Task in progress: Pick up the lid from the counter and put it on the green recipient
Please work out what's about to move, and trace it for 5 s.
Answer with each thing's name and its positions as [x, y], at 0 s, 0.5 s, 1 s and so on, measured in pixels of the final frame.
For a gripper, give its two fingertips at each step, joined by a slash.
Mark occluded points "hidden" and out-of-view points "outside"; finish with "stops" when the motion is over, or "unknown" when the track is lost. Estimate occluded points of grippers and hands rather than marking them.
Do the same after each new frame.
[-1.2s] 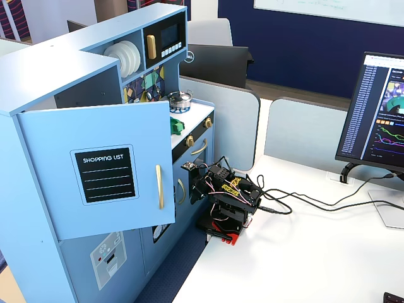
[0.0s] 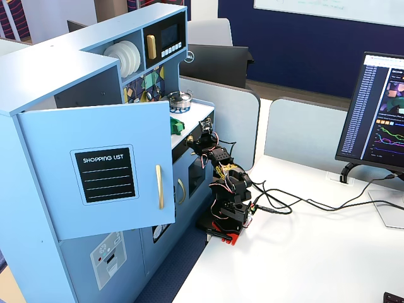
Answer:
green lid: [170, 125] [170, 125] [169, 125] [168, 124] [167, 124] [164, 109] [151, 104] [140, 104] hidden hidden hidden
black robot gripper: [186, 145]/[189, 142] [172, 137]/[179, 134] [166, 132]/[176, 126] [161, 129]/[171, 123] [160, 128]/[165, 124] [159, 111]/[164, 109] [151, 106]/[155, 104] [142, 110]/[145, 108] [137, 120]/[140, 117] [136, 122]/[140, 119] [136, 122]/[142, 116]

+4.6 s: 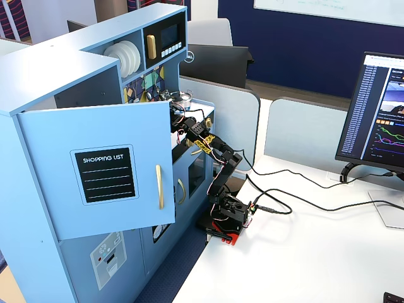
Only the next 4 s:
black robot gripper: [136, 122]/[140, 119] [136, 122]/[143, 116] [137, 122]/[145, 115] [143, 119]/[152, 111] [161, 132]/[169, 124] [176, 171]/[182, 165] [183, 194]/[187, 190] [187, 200]/[190, 197] [191, 205]/[193, 203]

